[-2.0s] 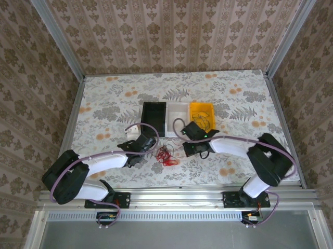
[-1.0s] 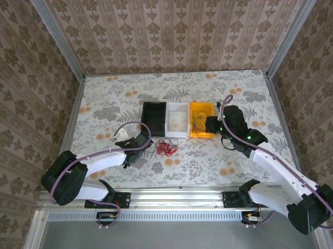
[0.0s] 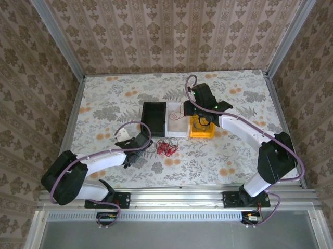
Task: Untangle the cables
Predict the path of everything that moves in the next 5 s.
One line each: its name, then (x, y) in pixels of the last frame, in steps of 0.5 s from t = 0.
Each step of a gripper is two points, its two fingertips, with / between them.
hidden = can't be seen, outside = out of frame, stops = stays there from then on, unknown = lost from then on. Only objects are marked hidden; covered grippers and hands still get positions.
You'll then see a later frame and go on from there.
red cable: (177, 114) (179, 115) (178, 122) (178, 119) (178, 119) (178, 119) (178, 118) stops
red cable: (170, 149) (170, 149) (170, 149) (170, 149) (169, 149) (169, 150) (174, 141) (179, 130) (180, 124) (175, 123) (175, 123)
robot's left gripper: (125, 144)/(125, 144) (125, 144)/(125, 144) (126, 143)/(127, 143) (130, 142)/(130, 142) (139, 139)/(139, 139) (156, 141)/(165, 145) (161, 144)/(161, 144) stops
robot's right gripper: (186, 106)/(186, 106) (190, 106)/(190, 106) (178, 112)/(186, 110) (169, 144)/(175, 140) (172, 153)/(173, 152) (172, 153)/(173, 152) (190, 143)/(190, 143) (201, 136)/(201, 136) (178, 118)/(184, 118) (169, 150)/(174, 147) (166, 151)/(171, 149)

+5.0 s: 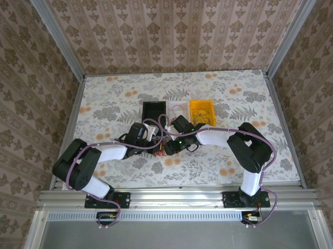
red cable: (161, 149) (163, 148) (172, 146) (182, 145) (183, 144) (184, 143) (188, 143) stops
red cable: (160, 149) (161, 148) (170, 146) (180, 144) (181, 143) (183, 142) (186, 143) stops
black cable: (159, 146) (160, 145) (161, 145) (165, 145) (168, 145) (169, 144) (161, 146) (155, 146) hidden hidden hidden
black cable: (163, 145) (164, 144) (171, 143) (180, 143) (181, 143) (183, 141) (188, 141) stops
robot's left gripper: (160, 146)/(160, 146) (159, 145)/(160, 145) (154, 145)/(156, 145) (151, 145)/(155, 146) (163, 137)/(171, 141) (167, 145)/(169, 145) (150, 141)/(150, 141) (148, 142)/(149, 143) (147, 117)/(147, 117) (145, 107)/(156, 108) (173, 124)/(181, 129)
robot's right gripper: (166, 152)/(171, 149) (168, 147)/(169, 147) (182, 146)/(183, 146) (196, 147)/(196, 147) (195, 148)/(195, 148) (195, 147)/(195, 147) (201, 147)/(202, 147) (200, 148)/(201, 147) stops

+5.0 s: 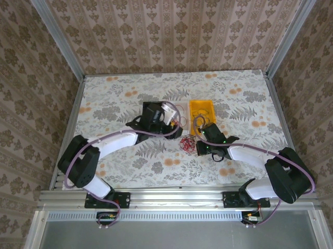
red cable: (188, 144) (190, 146) (189, 146) (185, 144) (197, 140) (200, 140) stops
red cable: (187, 143) (189, 145) (187, 144) (183, 142) (195, 140) (198, 140) stops
black cable: (189, 141) (191, 143) (188, 143) (183, 141) (194, 140) stops
robot's left gripper: (174, 125)/(181, 130) (183, 141)/(189, 145) (183, 148)/(183, 148) (175, 147)/(175, 147) (162, 150)/(166, 152) (174, 145)/(180, 149) (194, 135)/(199, 139) (197, 136)/(200, 140) (198, 138)/(202, 142) (200, 142)/(200, 142) (185, 133)/(186, 133)
robot's right gripper: (198, 147)/(198, 147) (198, 146)/(198, 146) (199, 145)/(200, 145) (198, 139)/(198, 139) (214, 142)/(214, 142) (215, 144)/(215, 144) stops

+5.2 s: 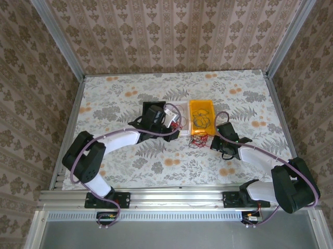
red cable: (200, 141) (202, 140) (203, 140) (203, 140) (203, 140) (202, 140) (204, 141) (207, 141) (201, 136) (186, 124) (176, 117)
red cable: (198, 141) (199, 140) (200, 140) (199, 140) (199, 140) (198, 141) (190, 140) (165, 135) (141, 138) (144, 140) (146, 142)
black cable: (196, 141) (197, 141) (198, 141) (193, 140) (189, 139) (185, 139) (169, 125) (142, 111) (129, 114) (133, 116) (135, 118)
robot's left gripper: (180, 134)/(180, 134) (198, 139)/(201, 143) (199, 142)/(202, 146) (197, 141)/(200, 144) (196, 143)/(196, 143) (178, 134)/(178, 134) (150, 114)/(150, 114) (108, 92)/(108, 92) (120, 84)/(120, 84) (121, 94)/(121, 94) (121, 96)/(121, 96)
robot's right gripper: (216, 144)/(216, 144) (216, 144)/(216, 144) (216, 144)/(217, 144) (216, 144)/(216, 144) (215, 144)/(215, 144) (217, 143)/(217, 144) (219, 145)/(220, 145) (220, 145)/(220, 146) (218, 145)/(219, 145) (202, 124)/(202, 124) (188, 115)/(189, 115)

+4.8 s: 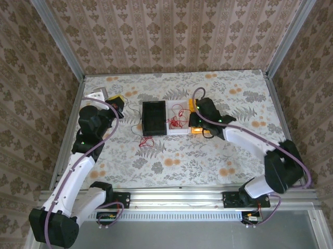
red cable: (146, 142) (146, 142) (146, 142) (146, 142) hidden hidden (211, 135) hidden hidden hidden hidden
black cable: (135, 118) (135, 118) (135, 121) (134, 123) (134, 122) (138, 118) (126, 117) (128, 105) (138, 99) (147, 108) (151, 114)
robot's left gripper: (120, 96)/(120, 96) (123, 97)/(124, 97) (125, 99)/(125, 99) (123, 102)/(123, 102) (122, 103)/(122, 103) (102, 107)/(102, 107) (96, 112)/(96, 112) (110, 92)/(110, 92) (131, 72)/(131, 72) (144, 88)/(145, 88) (145, 98)/(154, 96)
robot's right gripper: (192, 117)/(193, 117) (183, 112)/(190, 113) (154, 137)/(161, 134) (146, 146)/(153, 141) (146, 148)/(147, 147) (176, 144)/(177, 144) (213, 129)/(213, 129) (215, 129)/(215, 129) (214, 129)/(215, 129) (214, 130)/(215, 131) (212, 130)/(212, 130)

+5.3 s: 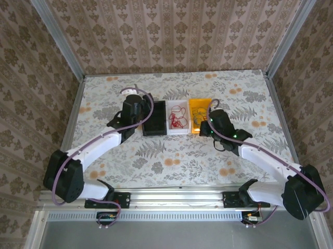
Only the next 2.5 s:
robot's left gripper: (136, 98)/(147, 95) (119, 115)/(129, 109) (94, 121)/(112, 110) (85, 138)/(103, 132) (93, 122)/(111, 118) (96, 121)/(114, 119)
robot's right gripper: (202, 124)/(203, 124) (170, 110)/(176, 109) (194, 107)/(208, 108) (224, 115)/(243, 116) (224, 115)/(242, 116) (222, 114)/(240, 114)

